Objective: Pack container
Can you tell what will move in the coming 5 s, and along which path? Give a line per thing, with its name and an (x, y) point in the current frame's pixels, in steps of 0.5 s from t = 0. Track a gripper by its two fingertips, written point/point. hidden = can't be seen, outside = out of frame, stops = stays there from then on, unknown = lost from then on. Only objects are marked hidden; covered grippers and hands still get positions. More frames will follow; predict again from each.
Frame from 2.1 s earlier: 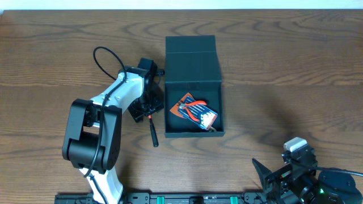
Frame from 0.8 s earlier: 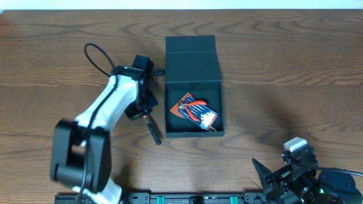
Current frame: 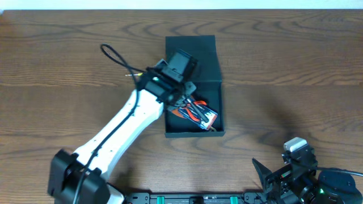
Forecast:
robot's left gripper: (186, 93)/(186, 92) (196, 102)/(196, 102) (195, 107)/(195, 106) (192, 105)/(196, 99) (140, 71)/(144, 54) (142, 60)/(148, 43) (151, 76)/(159, 54) (152, 81)/(160, 60) (151, 87)/(159, 67) (153, 89)/(159, 74) (155, 84)/(159, 75)

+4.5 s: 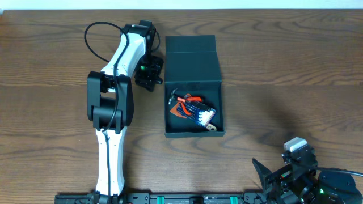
black and yellow screwdriver: (144, 76) (144, 76) (144, 76) (144, 75) (140, 68) (138, 65) (152, 66) hidden hidden (180, 119) (185, 125)
robot's left gripper: (153, 89)/(159, 74) (155, 84)/(159, 75) (156, 82)/(158, 77) (156, 81)/(158, 77) (152, 72)/(154, 68) (149, 64)/(151, 59) (164, 66)/(167, 61) (178, 81)/(182, 77) (176, 110)/(179, 107) (188, 115)/(191, 112) (191, 121)/(200, 114)

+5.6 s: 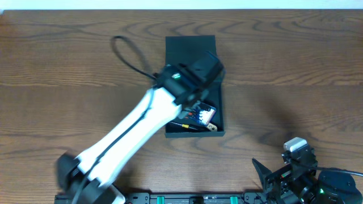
robot's left gripper: (187, 107)/(197, 97) (158, 108)/(185, 86) (143, 113)/(178, 108) (143, 107)/(178, 108) (113, 60)/(132, 53) (127, 66)/(128, 65) (145, 71)/(145, 71) (158, 72)/(158, 72) (168, 73)/(168, 73) (171, 69)/(171, 69) (171, 69)/(171, 69)
robot's right gripper: (254, 160)/(284, 144) (254, 160)/(284, 144) (252, 158)/(281, 141) (241, 144)/(265, 126) (223, 70)/(248, 72) (232, 67)/(232, 67) (228, 80)/(228, 80) (223, 77)/(223, 77) (221, 74)/(221, 74) (218, 67)/(218, 67) (218, 64)/(218, 64)

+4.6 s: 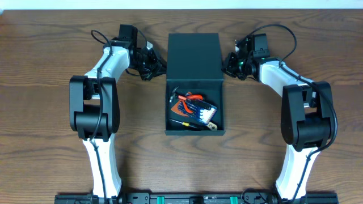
dark box with hinged lid: (195, 84) (195, 83) (195, 70) (196, 94) (196, 109) stops
robot's left gripper: (171, 69)/(171, 68) (171, 68)/(171, 68) (171, 59)/(171, 59) (168, 72)/(168, 72) (153, 84)/(161, 82) (144, 87)/(168, 83) (116, 104)/(149, 113) (99, 163)/(136, 182) (97, 172)/(135, 193) (73, 154)/(117, 163) (93, 136)/(127, 141)
robot's right gripper: (218, 67)/(218, 67) (218, 61)/(218, 61) (219, 55)/(219, 55) (223, 68)/(223, 68) (229, 83)/(235, 82) (222, 87)/(246, 83) (252, 135)/(282, 111) (272, 190)/(306, 162) stops

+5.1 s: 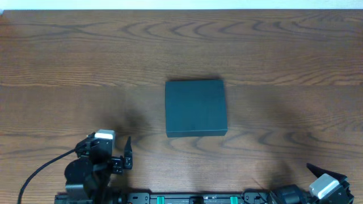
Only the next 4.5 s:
robot's right gripper: (272, 192)/(306, 165) (272, 193)/(306, 165) (272, 192)/(306, 165) (272, 193)/(306, 165) (272, 192)/(306, 165) (267, 160)/(303, 142) (249, 146)/(278, 132) (249, 136)/(277, 129) stops

